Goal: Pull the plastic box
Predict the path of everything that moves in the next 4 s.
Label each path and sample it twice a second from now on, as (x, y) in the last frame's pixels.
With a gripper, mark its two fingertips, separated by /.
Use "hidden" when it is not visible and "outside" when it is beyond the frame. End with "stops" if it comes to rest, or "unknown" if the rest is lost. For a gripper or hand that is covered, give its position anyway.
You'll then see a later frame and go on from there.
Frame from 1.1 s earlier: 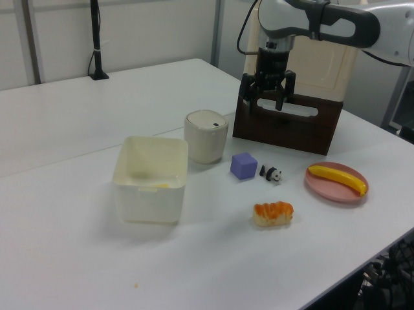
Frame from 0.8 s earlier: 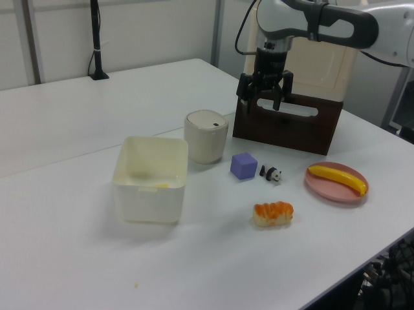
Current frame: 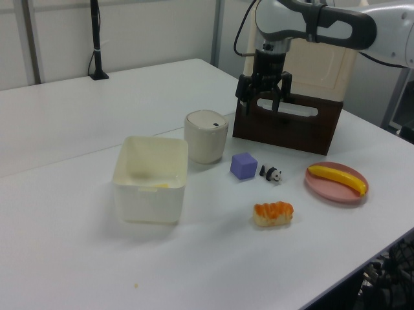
translucent white plastic box: (151, 180) (151, 180) (151, 180) (151, 180) (151, 180) (151, 180) (165, 180) (180, 177) (182, 177)
gripper: (275, 111)/(247, 114) (274, 113)/(247, 116) (250, 116)/(228, 121) (205, 125)/(193, 136) (172, 145)/(164, 162) (174, 158)/(170, 176) (194, 162)/(196, 179) (208, 154)/(209, 170) (215, 130)/(197, 139)

